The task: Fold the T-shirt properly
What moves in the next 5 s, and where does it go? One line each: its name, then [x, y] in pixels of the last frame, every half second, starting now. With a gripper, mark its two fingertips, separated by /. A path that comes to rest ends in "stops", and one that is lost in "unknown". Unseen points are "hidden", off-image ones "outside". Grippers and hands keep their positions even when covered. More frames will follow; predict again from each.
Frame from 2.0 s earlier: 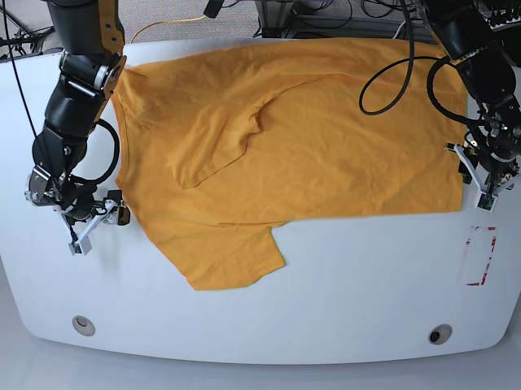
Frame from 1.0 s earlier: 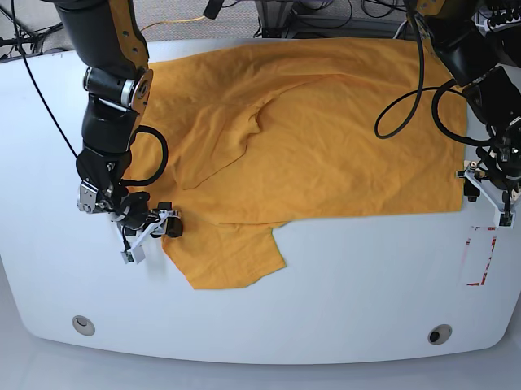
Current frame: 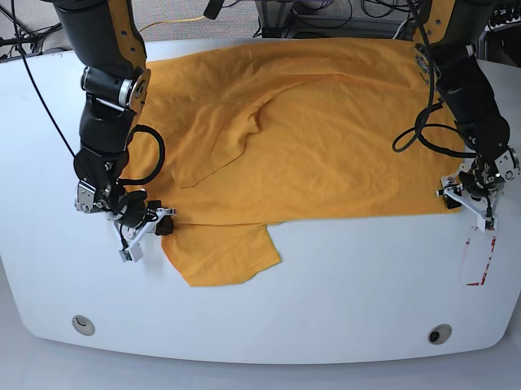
orange T-shirt: [283, 146] [283, 149] [286, 149] [284, 135] [281, 119] [277, 102] [278, 99] [278, 99] [276, 106] [268, 129] [265, 141]
robot's left gripper: [472, 204]/[450, 209] [457, 218]/[455, 218] [463, 227]/[462, 227] [463, 198]/[461, 198] [464, 164]/[463, 164] [462, 126]/[461, 125] [486, 120]/[458, 109] [481, 132]/[452, 122] [462, 122]/[436, 112] [443, 161]/[418, 152] [447, 165]/[422, 154]
robot's right gripper: [168, 234]/[166, 234] [167, 233]/[166, 233] [143, 233]/[141, 233] [119, 201]/[117, 202] [125, 153]/[124, 153] [130, 124]/[127, 125] [134, 121]/[107, 129] [151, 137]/[125, 146] [161, 131]/[153, 133] [138, 168]/[131, 168] [121, 190]/[106, 191]

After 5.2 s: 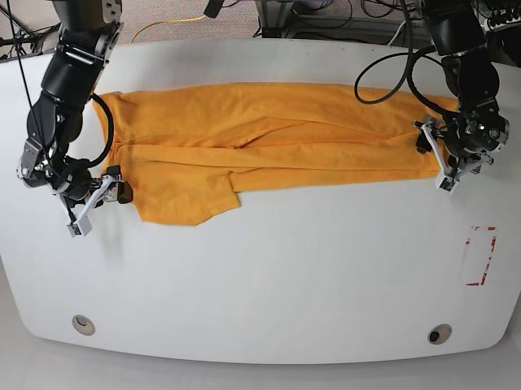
robot's left gripper: [447, 166]/[422, 155] [447, 166]/[422, 154] [447, 166]/[421, 155] [446, 166]/[421, 154] [446, 166]/[421, 154] [445, 164]/[420, 153] [445, 164]/[420, 153] [449, 173]/[423, 161] [458, 197]/[430, 187] [480, 162]/[454, 158] [460, 137]/[438, 136]
robot's right gripper: [128, 205]/[103, 207] [156, 226]/[131, 227] [182, 222]/[162, 222] [155, 216]/[154, 217] [132, 188]/[131, 189] [127, 157]/[125, 157] [110, 132]/[104, 133] [99, 121]/[74, 122] [149, 134]/[122, 139] [161, 123]/[137, 125] [158, 122]/[134, 125]

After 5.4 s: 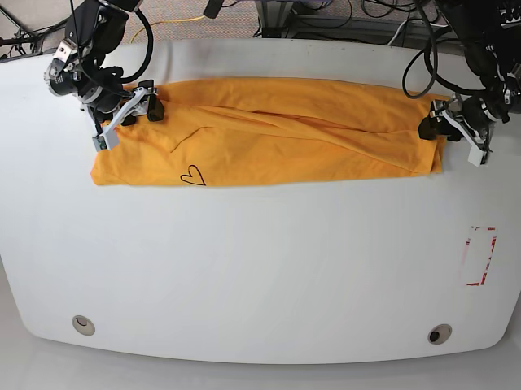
orange T-shirt: [265, 132] [265, 132] [267, 129] [264, 133] [239, 134] [233, 135] stops
robot's left gripper: [445, 146]/[423, 144] [432, 148]/[425, 149] [435, 147]/[432, 147] [400, 171]/[397, 169] [322, 167]/[318, 164] [300, 166]/[291, 159] [253, 182]/[235, 157] [354, 166]/[338, 153] [355, 137]/[344, 128] [357, 141]/[346, 132] [357, 141]/[346, 133]
robot's right gripper: [158, 122]/[134, 124] [159, 121]/[134, 124] [149, 121]/[145, 122] [152, 118]/[149, 118] [153, 118]/[149, 118] [153, 120]/[149, 121] [153, 122]/[150, 122] [152, 124]/[149, 124] [139, 154]/[106, 155] [108, 172]/[83, 166] [120, 169]/[99, 160]

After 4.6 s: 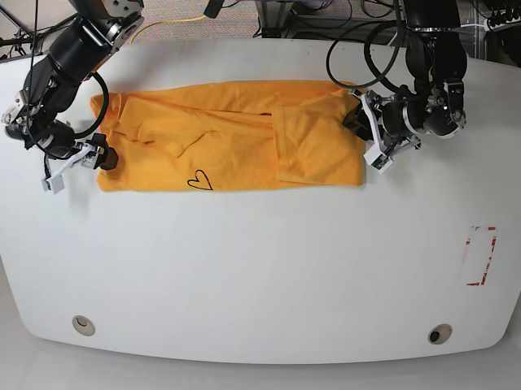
orange T-shirt: [233, 137] [232, 138] [231, 139] [230, 140] [227, 151] [230, 158] [233, 159] [233, 158] [234, 157] [237, 156] [239, 156]
robot's left gripper: [357, 141]/[346, 132] [357, 141]/[346, 133] [357, 141]/[346, 133] [351, 153]/[340, 146] [309, 167]/[298, 160] [284, 171]/[273, 164] [283, 171]/[272, 164] [281, 170]/[268, 161] [327, 201]/[311, 190] [370, 197]/[353, 184] [368, 189]/[351, 176]
robot's right gripper: [111, 170]/[87, 163] [126, 168]/[105, 159] [143, 148]/[125, 144] [128, 150]/[125, 150] [156, 171]/[153, 171] [239, 172]/[237, 174] [247, 186]/[244, 187] [269, 181]/[232, 196] [235, 160]/[203, 177] [295, 123]/[269, 146] [259, 139]/[229, 161]

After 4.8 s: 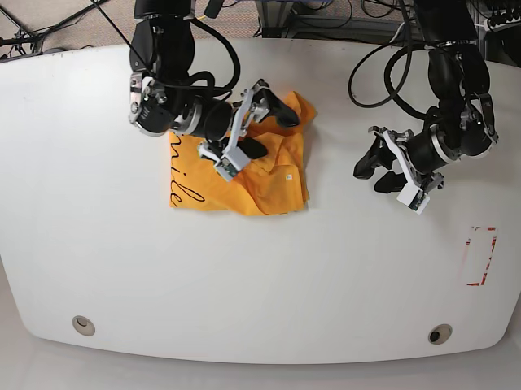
orange T-shirt: [239, 156] [239, 156] [242, 154] [247, 151] [252, 148] [253, 148] [253, 148] [254, 148] [262, 149] [289, 163] [310, 169]
robot's left gripper: [376, 193]/[358, 181] [358, 185]/[341, 172] [361, 190]/[344, 176] [365, 215]/[350, 202] [364, 224]/[348, 212] [384, 224]/[368, 210] [306, 186]/[293, 168] [282, 153]/[271, 136] [308, 165]/[297, 150] [334, 215]/[323, 200] [330, 220]/[318, 203]
robot's right gripper: [292, 129]/[265, 153] [218, 150]/[188, 167] [283, 130]/[258, 149] [290, 116]/[268, 143] [309, 75]/[297, 110] [274, 138]/[253, 168] [194, 196]/[173, 209] [190, 193]/[180, 198] [200, 171]/[190, 177] [242, 132]/[234, 141] [294, 125]/[286, 137]

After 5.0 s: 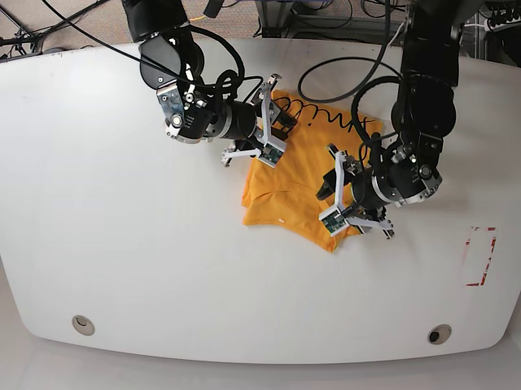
orange T-shirt: [310, 169] [359, 169] [409, 170] [450, 165] [485, 156] [519, 148] stops
robot's left gripper: [330, 220]/[318, 203] [314, 185]/[291, 171] [402, 178]/[377, 172] [516, 151]/[494, 146] outside [478, 202]/[449, 197] [427, 106]/[398, 101] [390, 0]/outside outside outside [370, 4]/[355, 2]
robot's right gripper: [294, 125]/[286, 137] [241, 157]/[231, 166] [196, 169]/[185, 176] [188, 167]/[177, 173] [179, 169]/[167, 175] [154, 168]/[141, 172] [145, 85]/[133, 88] [162, 1]/[150, 3] outside outside [189, 8]/[180, 8]

